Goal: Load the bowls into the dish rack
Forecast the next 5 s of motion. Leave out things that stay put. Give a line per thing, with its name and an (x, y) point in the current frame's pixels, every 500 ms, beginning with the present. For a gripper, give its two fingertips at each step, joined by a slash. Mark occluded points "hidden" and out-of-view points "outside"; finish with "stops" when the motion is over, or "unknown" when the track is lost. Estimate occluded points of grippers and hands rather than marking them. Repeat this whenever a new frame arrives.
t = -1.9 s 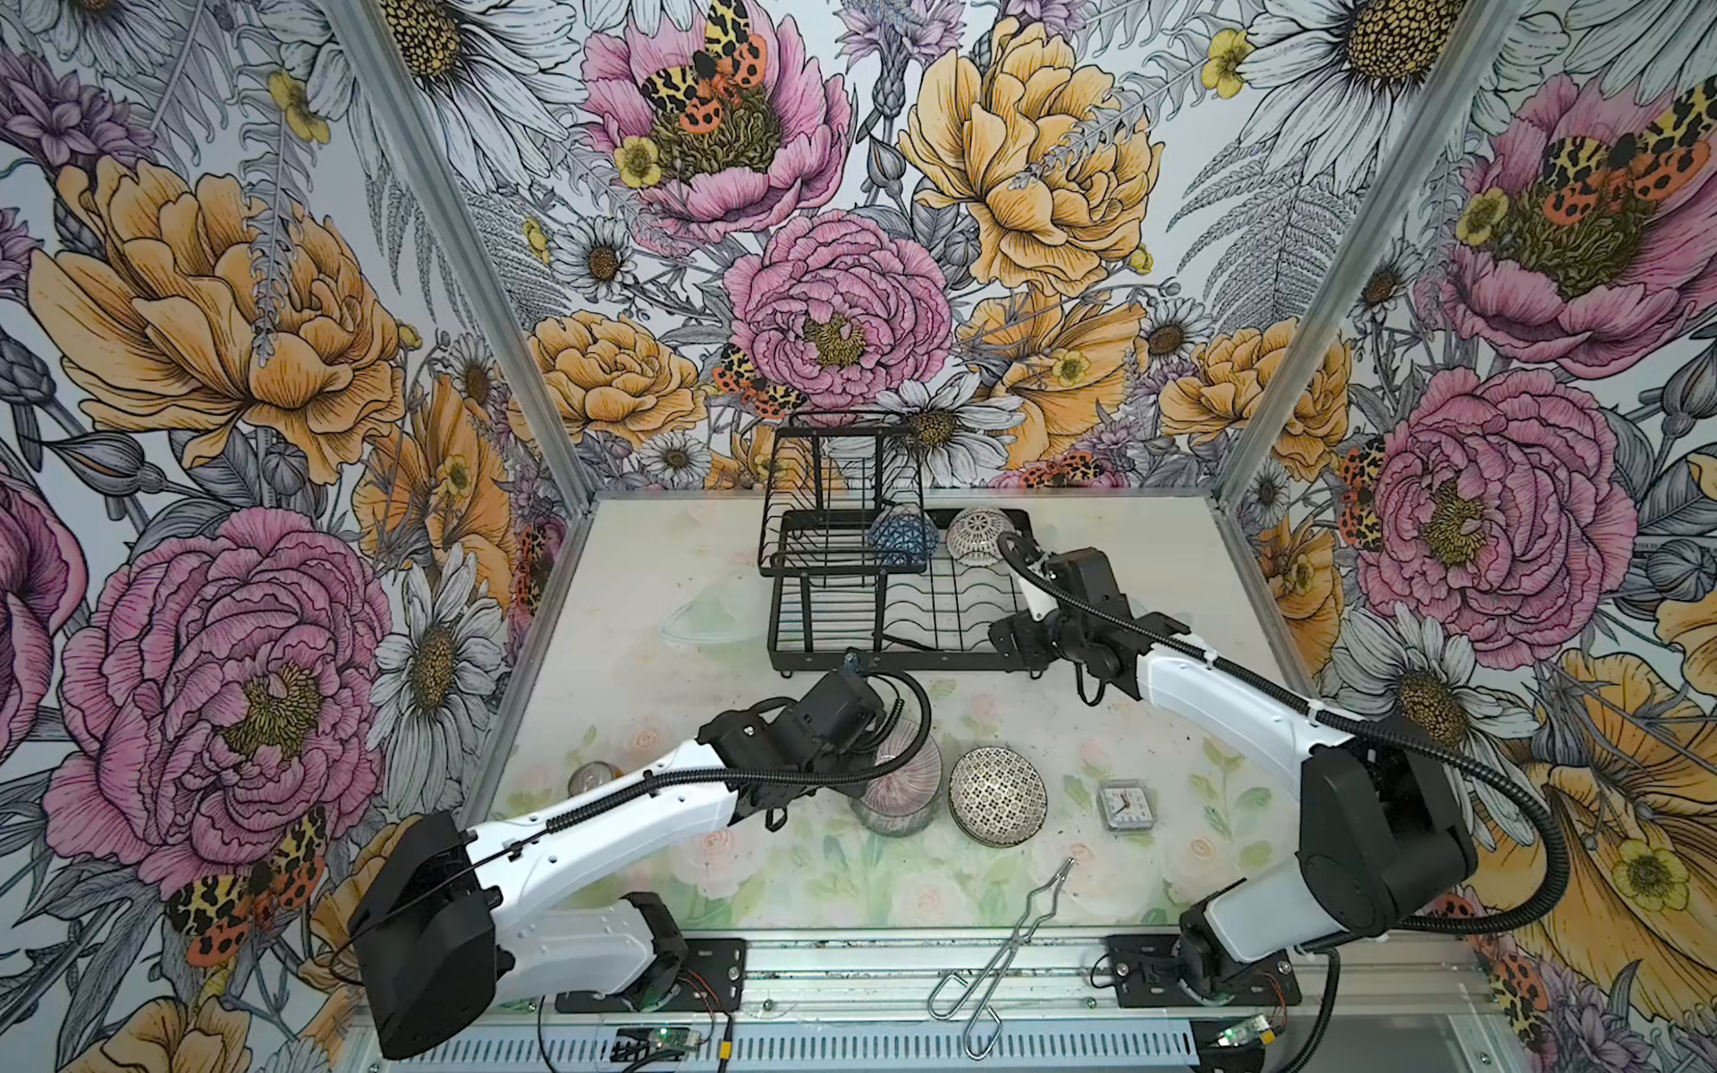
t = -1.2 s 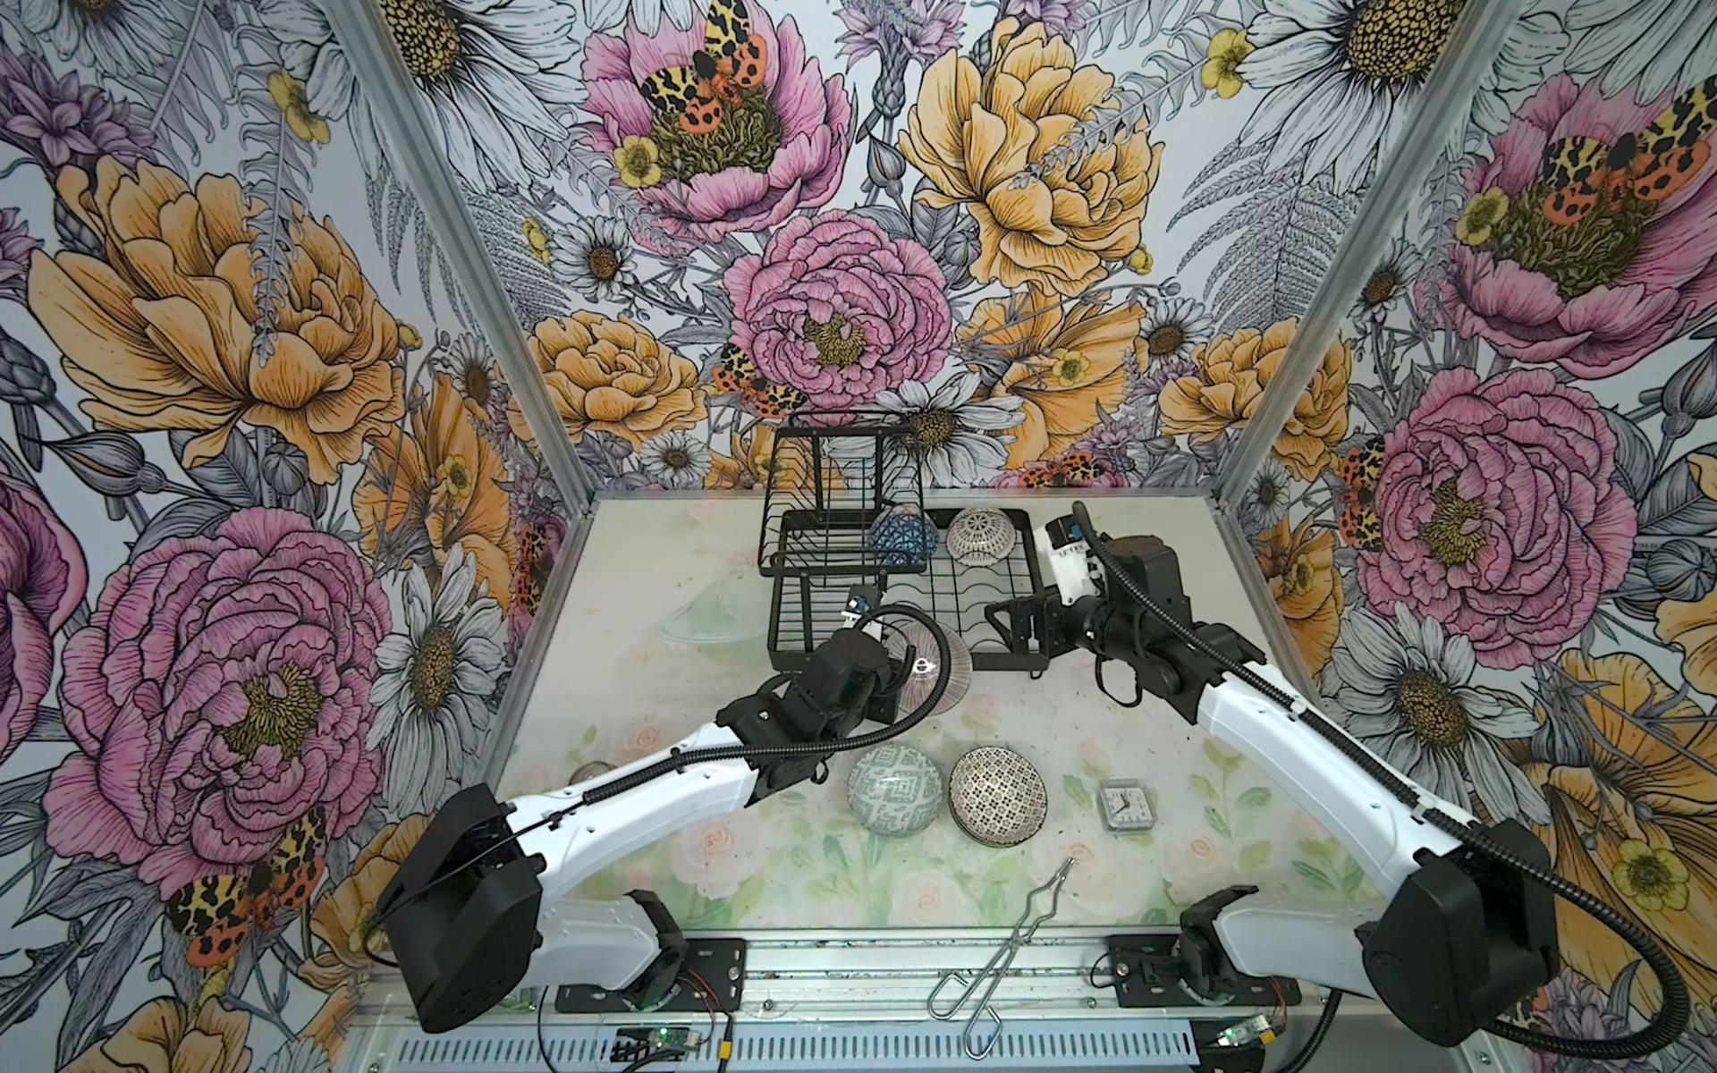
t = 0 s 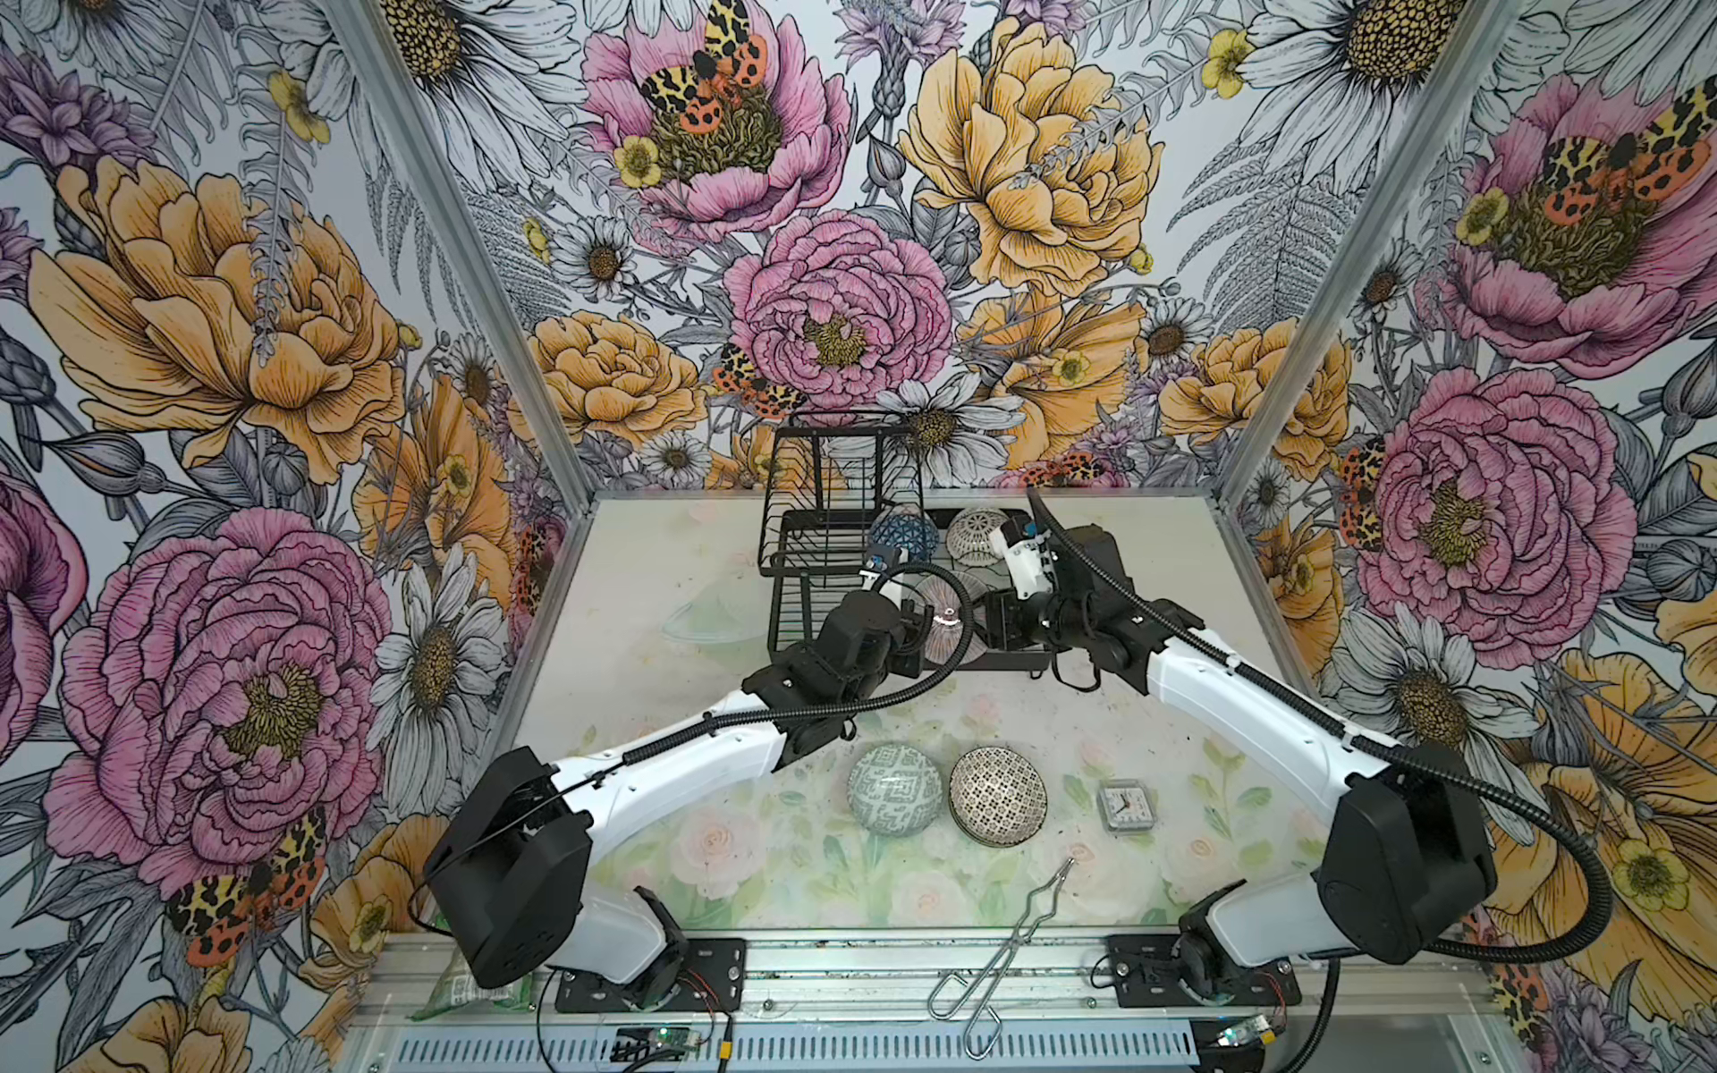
pink patterned bowl: (936, 612) (943, 612) (955, 609) (979, 606) (986, 597) (983, 585) (961, 576) (933, 571) (918, 569) hidden hidden
robot's left gripper: (908, 604)/(912, 605) (920, 602)/(923, 602) (909, 590)/(958, 605) (880, 597)/(950, 622) (857, 593)/(926, 613) stops
robot's right gripper: (959, 614)/(986, 609) (974, 611)/(981, 610) (975, 615)/(983, 613) (987, 591)/(995, 588) (1015, 556)/(1022, 551) (1032, 531)/(1039, 525) (1000, 542)/(1005, 536) (969, 529)/(972, 523) (942, 530)/(945, 524) (923, 533)/(926, 526) (917, 535)/(920, 529)

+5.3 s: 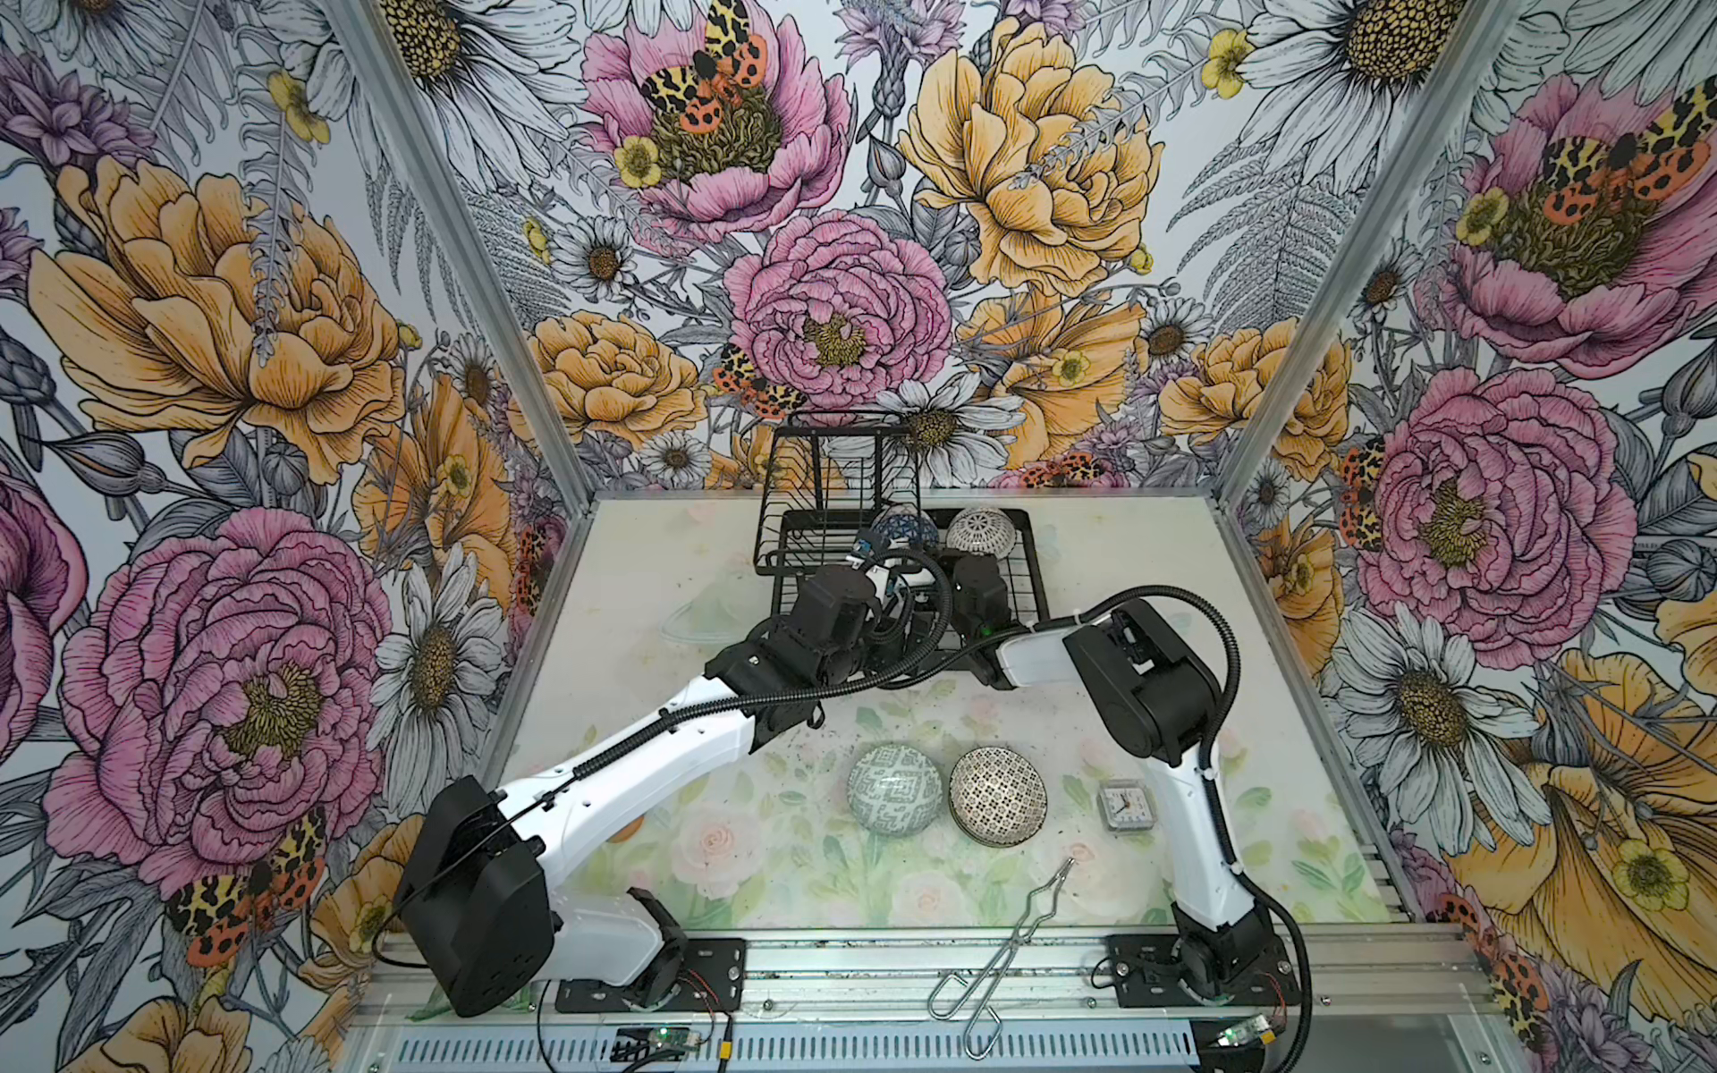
robot's left gripper: (863, 599)/(931, 621) (861, 599)/(931, 620) (860, 598)/(930, 620) (853, 594)/(923, 615) (840, 590)/(909, 608) (818, 606)/(887, 623) (833, 655)/(899, 677) (832, 736)/(896, 757) (833, 767)/(886, 782) (846, 777)/(870, 784) (857, 781)/(861, 781)
robot's right gripper: (912, 545)/(915, 539) (912, 546)/(916, 539) (912, 550)/(919, 534) (920, 563)/(946, 513) (978, 580)/(1008, 531) (1011, 561)/(1066, 522) (995, 562)/(1061, 531) (989, 589)/(1052, 562) stops

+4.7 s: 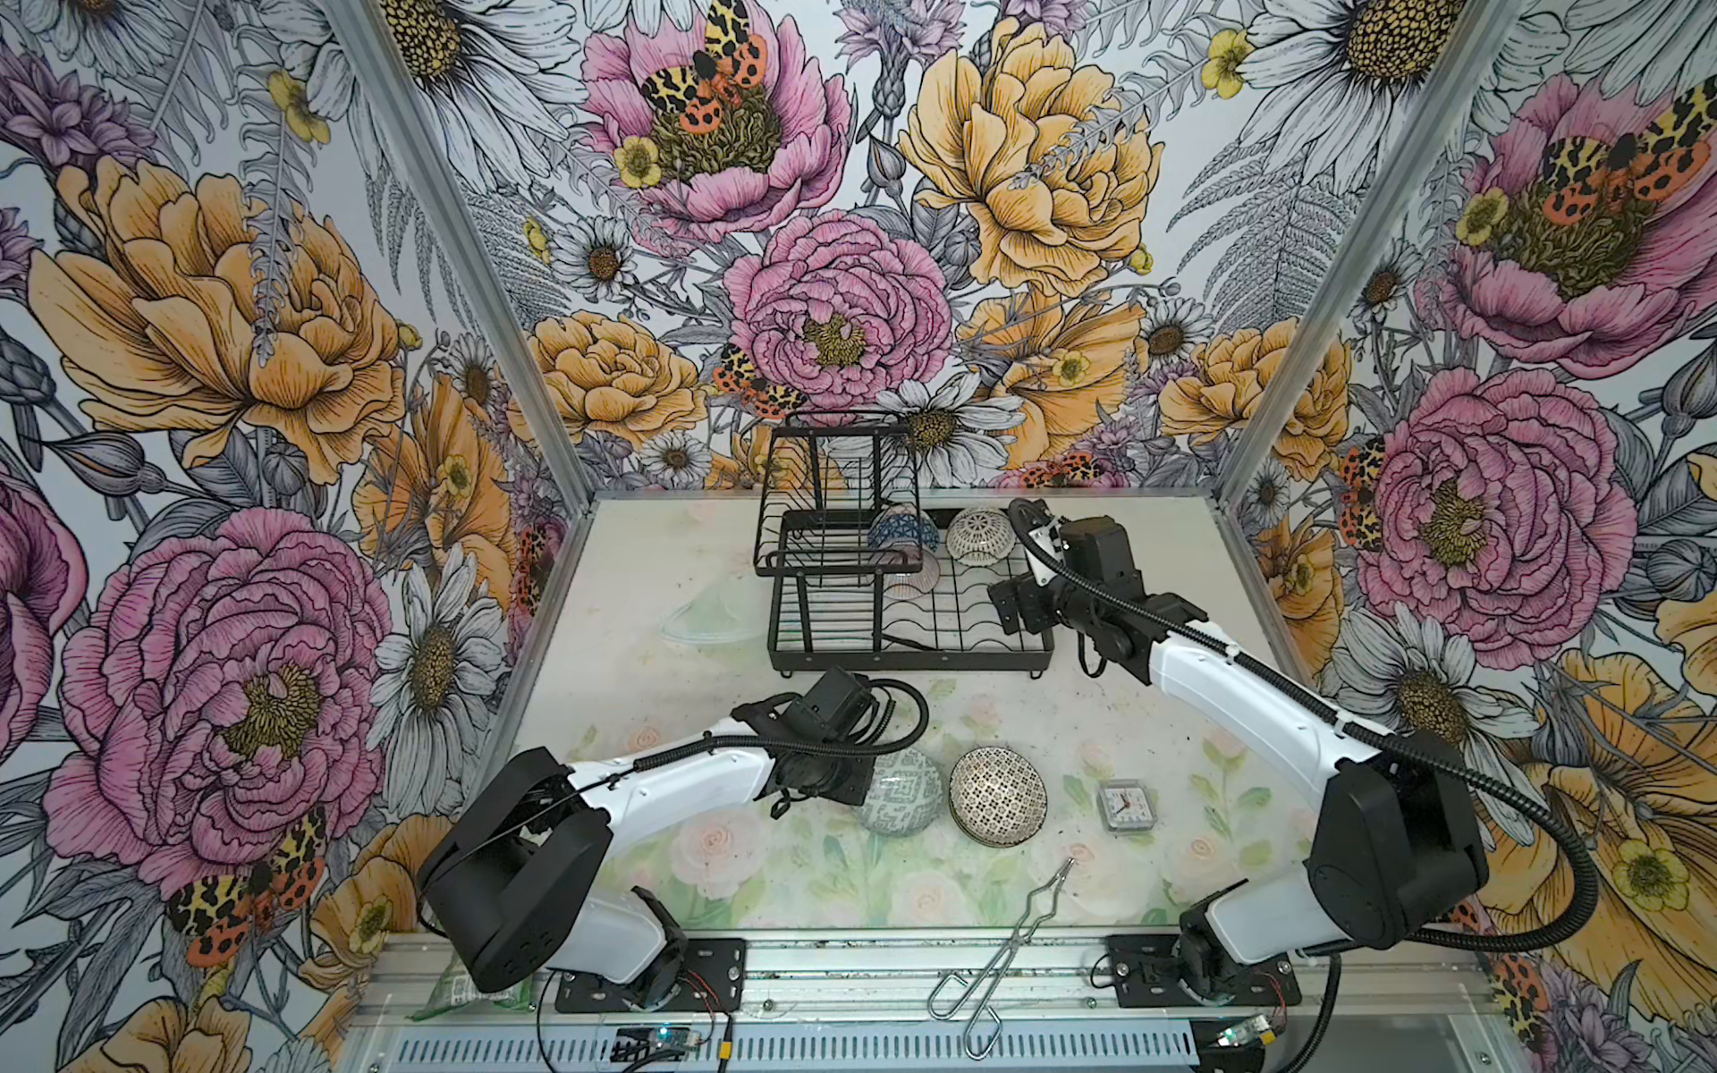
green patterned bowl: (899, 789) (891, 791) (881, 687) (900, 649) (910, 637) (918, 631) (926, 625) (957, 612) (983, 596) (988, 583) (989, 571)
robot's left gripper: (849, 778)/(866, 783) (850, 781)/(854, 782) (838, 662)/(843, 663) (871, 617)/(875, 618) (892, 607)/(895, 608) (897, 605)/(901, 607) (895, 603)/(912, 607) (869, 599)/(939, 625) stops
robot's right gripper: (991, 591)/(1053, 565) (989, 593)/(1051, 566) (980, 582)/(1040, 553) (943, 604)/(993, 570) (934, 609)/(976, 591) (947, 606)/(963, 600) (955, 609)/(962, 606) (972, 599)/(979, 596) (1025, 560)/(1034, 556) (1031, 541)/(1037, 535) (1017, 526)/(1022, 520)

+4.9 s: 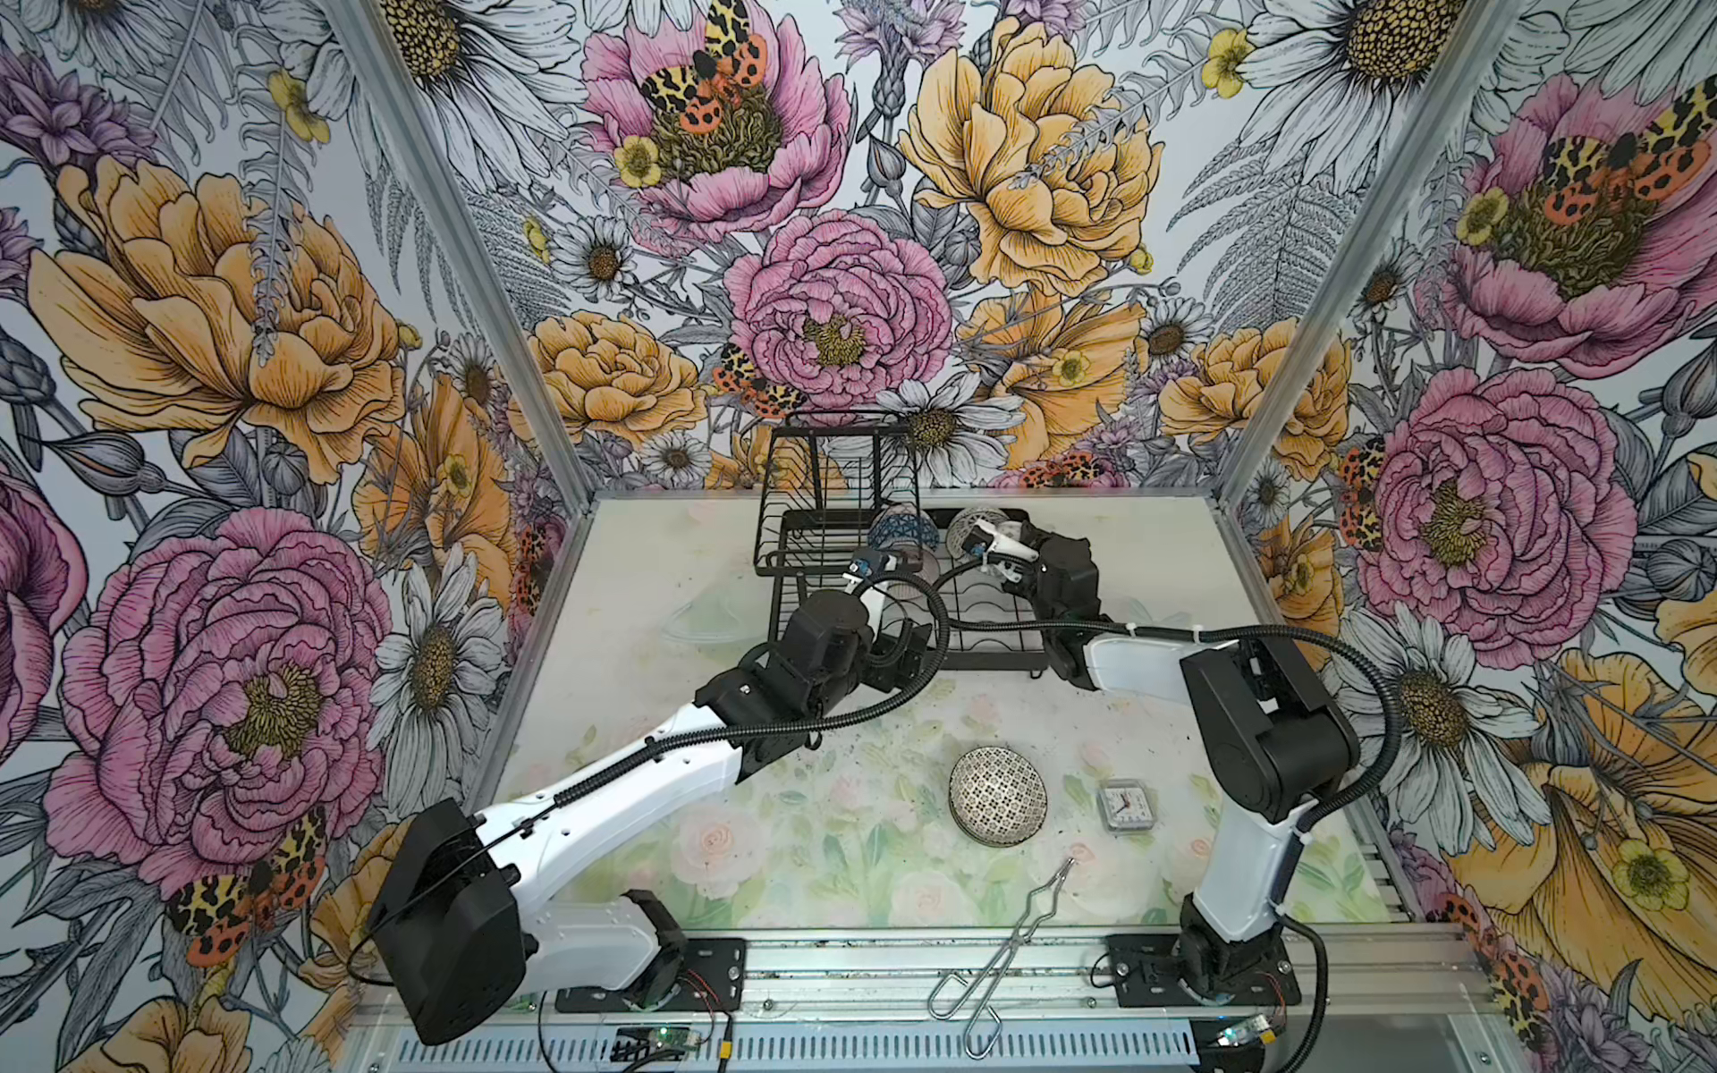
robot's left gripper: (859, 604)/(929, 630) (858, 605)/(927, 631) (857, 608)/(926, 634) (856, 610)/(925, 637) (854, 614)/(923, 641) (851, 615)/(920, 641) (849, 616)/(919, 642) (846, 616)/(916, 643) (842, 622)/(911, 648) (864, 662)/(931, 694) (915, 741)/(971, 777)
robot's right gripper: (1022, 530)/(1026, 524) (1002, 526)/(1005, 520) (998, 533)/(1000, 527) (992, 539)/(995, 533) (991, 540)/(994, 534) (989, 552)/(995, 538) (985, 569)/(998, 534) (989, 554)/(1021, 501) (1003, 542)/(1062, 499) (1010, 577)/(1073, 553) (1005, 585)/(1067, 566)

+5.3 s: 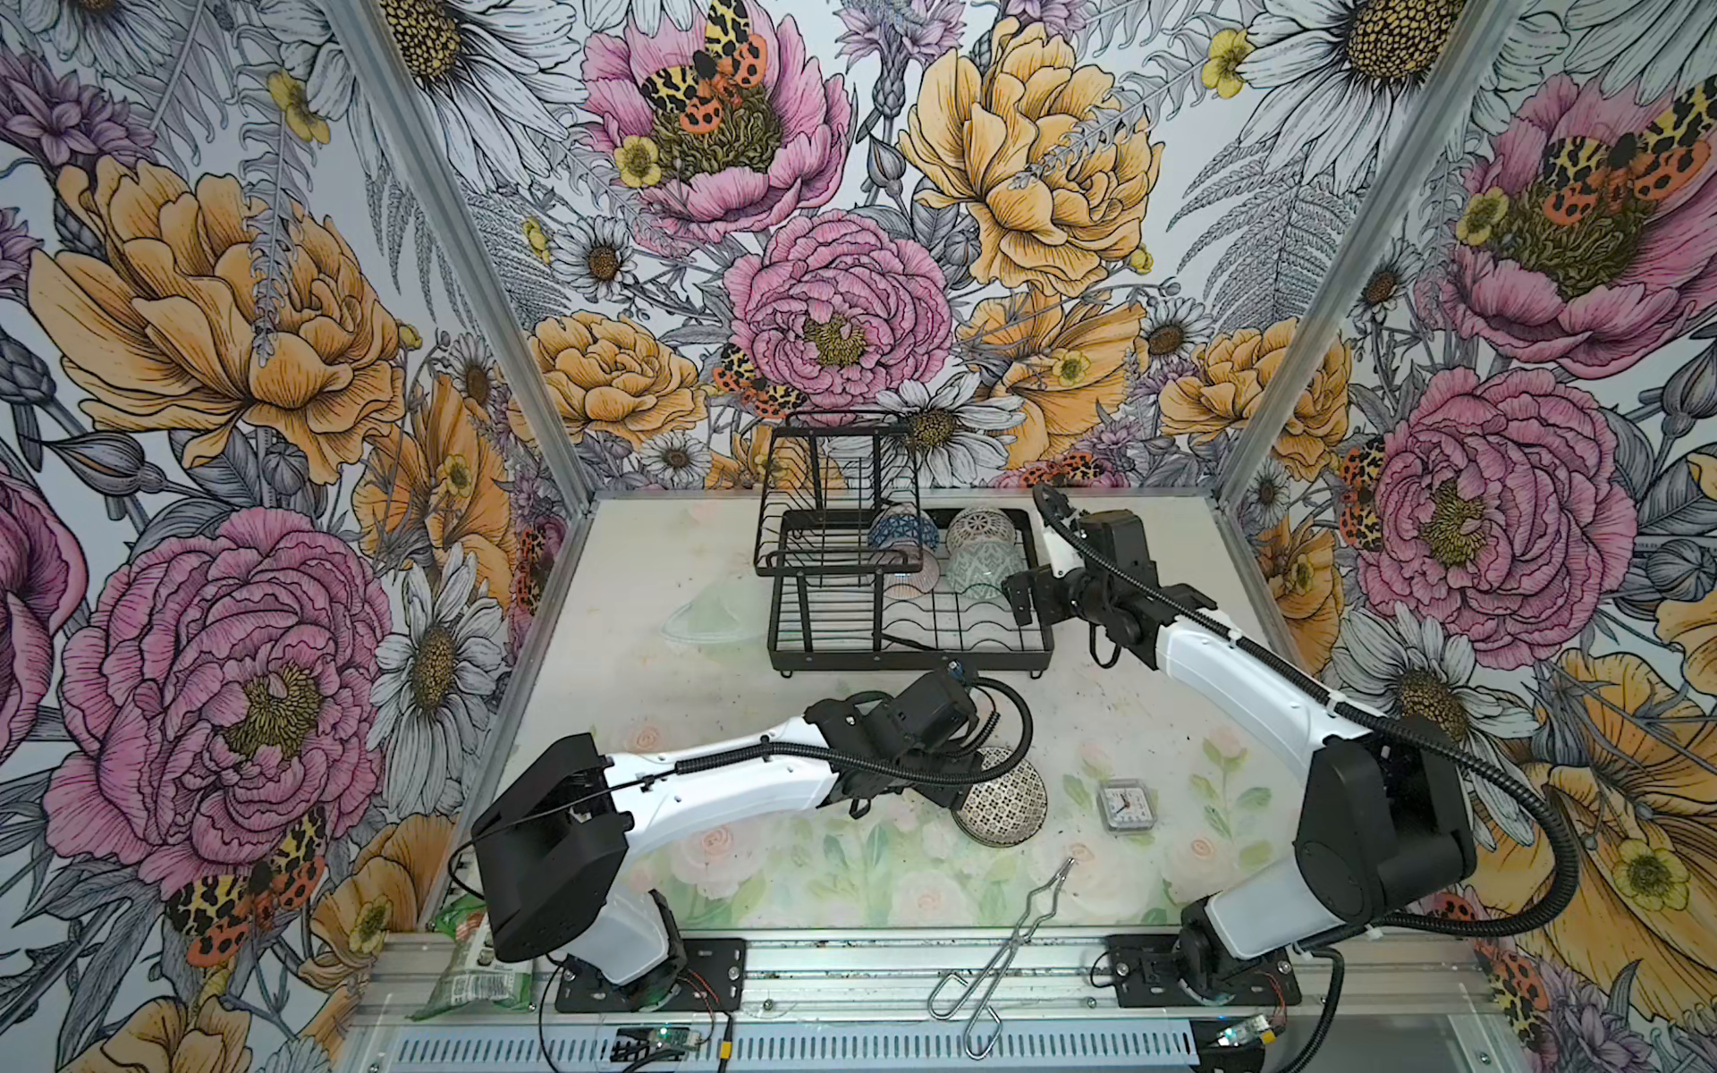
brown and white lattice bowl: (998, 794) (998, 794) (998, 794) (997, 796) (995, 797) (995, 796) (991, 795) (980, 745) (955, 645) (950, 606) (951, 601)
robot's left gripper: (931, 748)/(977, 775) (944, 764)/(965, 775) (950, 769)/(960, 775) (959, 767)/(962, 769) (958, 764)/(968, 770) (952, 771)/(965, 780) (956, 771)/(959, 773) (941, 716)/(945, 718) (913, 627)/(916, 628) (906, 589)/(910, 590) (915, 590)/(919, 591)
robot's right gripper: (1005, 587)/(1067, 567) (1008, 586)/(1070, 567) (1010, 585)/(1073, 567) (1014, 585)/(1077, 568) (1013, 588)/(1074, 570) (1014, 588)/(1076, 571) (1015, 588)/(1077, 571) (1025, 587)/(1089, 572) (1015, 590)/(1072, 570) (958, 617)/(1006, 597) (966, 591)/(993, 582)

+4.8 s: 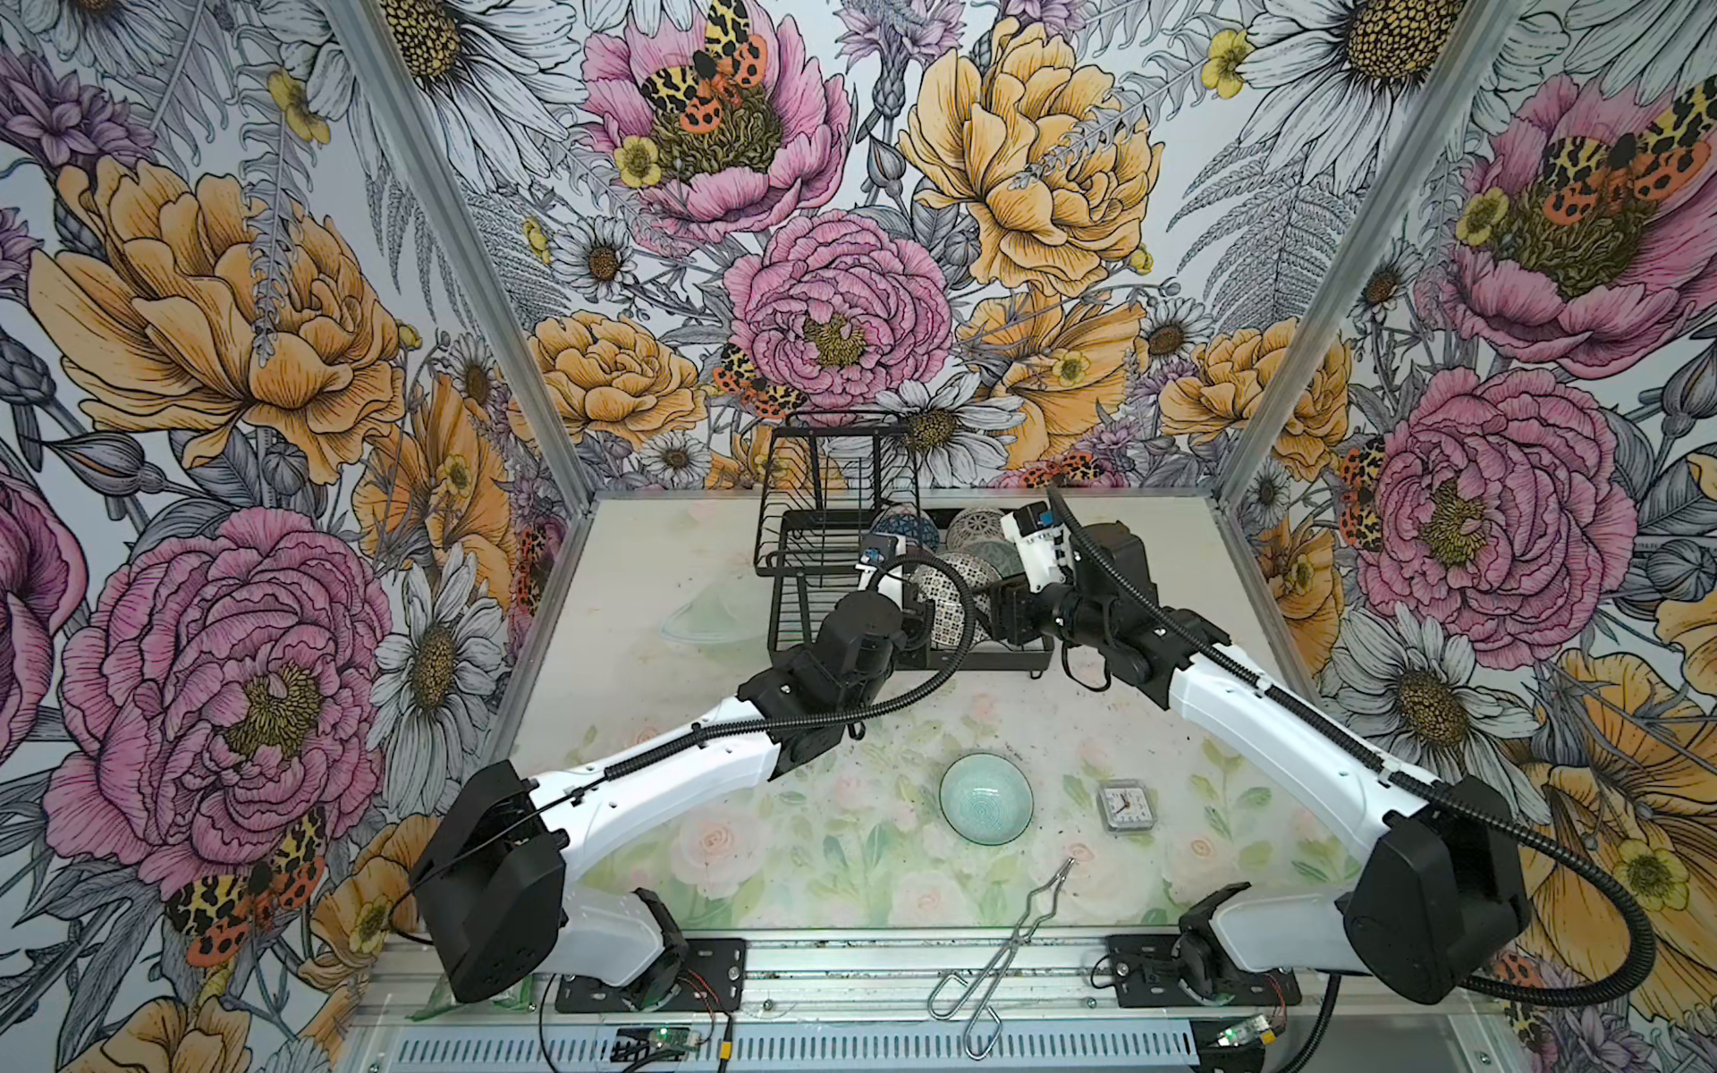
brown and white lattice bowl: (950, 601) (952, 601) (955, 601) (971, 585) (968, 601) (950, 612) (932, 608) (922, 605) (913, 602) stops
robot's left gripper: (912, 587)/(916, 588) (918, 588)/(922, 589) (902, 587)/(941, 598) (846, 582)/(920, 603) (827, 594)/(900, 614) (820, 592)/(893, 610) (816, 597)/(889, 614) (813, 600)/(886, 617) stops
robot's right gripper: (962, 597)/(998, 585) (974, 589)/(985, 586) (978, 590)/(986, 588) (996, 573)/(1003, 570) (988, 567)/(995, 563) (965, 568)/(970, 563) (939, 562)/(944, 557) (926, 562)/(930, 557) (913, 567)/(917, 561) stops

